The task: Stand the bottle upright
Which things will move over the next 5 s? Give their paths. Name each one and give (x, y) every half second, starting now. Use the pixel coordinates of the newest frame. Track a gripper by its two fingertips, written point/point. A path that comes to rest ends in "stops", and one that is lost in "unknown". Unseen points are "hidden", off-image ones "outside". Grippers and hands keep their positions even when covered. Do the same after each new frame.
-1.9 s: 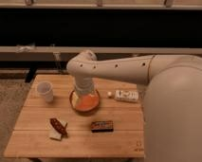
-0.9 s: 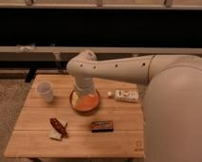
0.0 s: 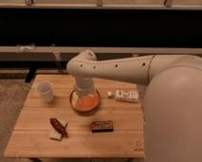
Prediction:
robot's right gripper: (75, 107)/(94, 96) (80, 105)/(98, 94) (91, 101)/(105, 89) (98, 100)/(109, 88) (102, 100)/(111, 87) (105, 100)/(112, 86) (107, 102)/(113, 88) (108, 104)/(113, 90) (108, 105)/(112, 91) (109, 105)/(112, 90) (111, 103)/(113, 89)

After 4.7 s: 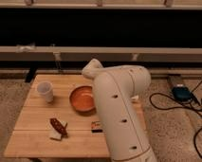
white plastic bottle: (124, 96) (124, 96) (124, 96) (124, 95) (125, 95) hidden (119, 91) (118, 91) (116, 90) (115, 89) (113, 87)
robot's right gripper: (110, 104)/(113, 89) (111, 103)/(113, 89) (112, 102)/(114, 91) (111, 98)/(112, 94) (110, 95)/(111, 94) (109, 91)/(110, 90) (107, 87)/(108, 86) (104, 85)/(105, 84) (103, 83)/(104, 82) (102, 80)/(103, 80) (102, 79)/(102, 78)

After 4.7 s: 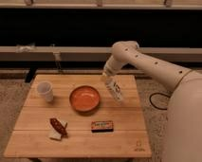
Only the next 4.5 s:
white plastic bottle: (114, 89) (113, 87) (112, 86) (111, 87) (109, 88) (110, 90) (111, 91) (111, 92) stops
robot's right gripper: (102, 80)/(102, 79) (102, 78)/(102, 77) (102, 76)/(102, 75) (102, 76)/(102, 75) (102, 77)/(102, 76) (104, 79)/(104, 78) (106, 80)/(107, 79) (103, 85)/(109, 76) (103, 89)/(112, 75) (103, 89)/(113, 75)

